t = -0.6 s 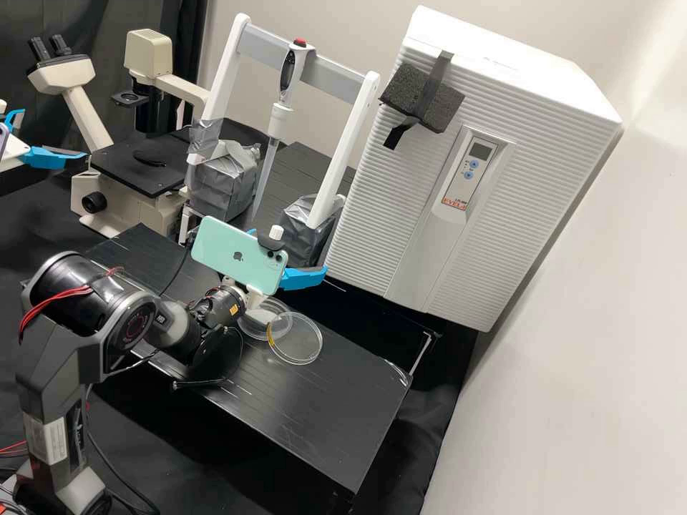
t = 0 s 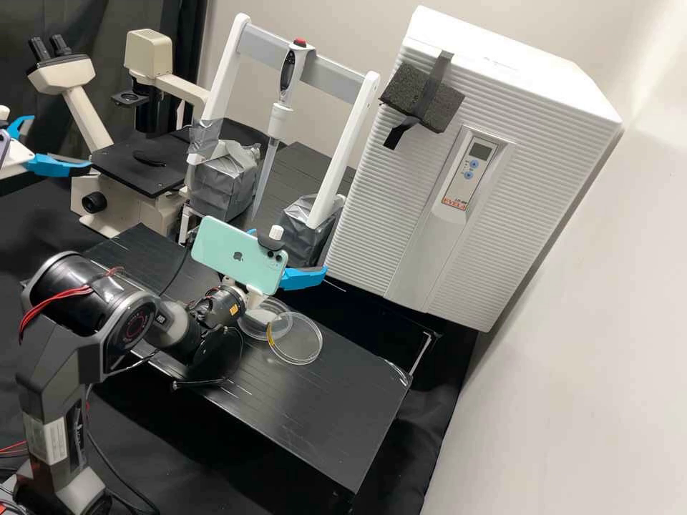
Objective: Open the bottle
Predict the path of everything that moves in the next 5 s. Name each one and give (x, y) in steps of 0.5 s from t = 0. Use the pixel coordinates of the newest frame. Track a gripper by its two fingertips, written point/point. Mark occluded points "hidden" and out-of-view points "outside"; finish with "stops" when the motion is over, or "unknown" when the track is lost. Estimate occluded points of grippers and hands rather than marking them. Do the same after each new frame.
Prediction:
robot's left gripper: (92, 174)/(30, 131) (107, 222)/(80, 176) (109, 238)/(87, 192) (108, 234)/(86, 188) (123, 234)/(108, 185) (128, 239)/(114, 190) stops
robot's right gripper: (326, 274)/(244, 228) (326, 274)/(244, 228) (326, 274)/(244, 228) (326, 274)/(244, 228) (326, 274)/(244, 228) (326, 274)/(244, 228) (320, 253)/(231, 206) (266, 240)/(169, 208) (266, 250)/(172, 222) (263, 248)/(172, 223) (244, 245)/(221, 237)

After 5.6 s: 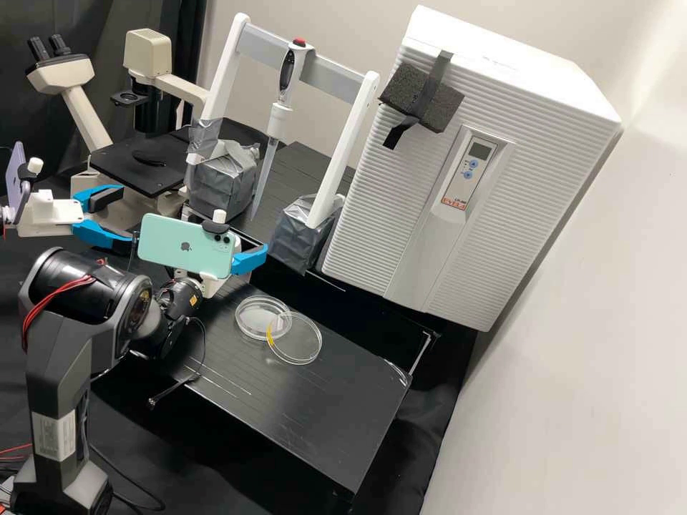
white bottle cap: (230, 242) (230, 242) (231, 241) (231, 240) (231, 239) (223, 241) (205, 248) (187, 255) (186, 263) (186, 270) (186, 276)
robot's right gripper: (247, 238)/(224, 231) (246, 238)/(223, 230) (242, 235)/(218, 229) (242, 236)/(218, 229) (242, 236)/(218, 229) (244, 228)/(220, 221) (230, 233)/(204, 226) (201, 249)/(174, 243) (234, 283)/(135, 256) (234, 281)/(135, 255) (248, 265)/(147, 232)

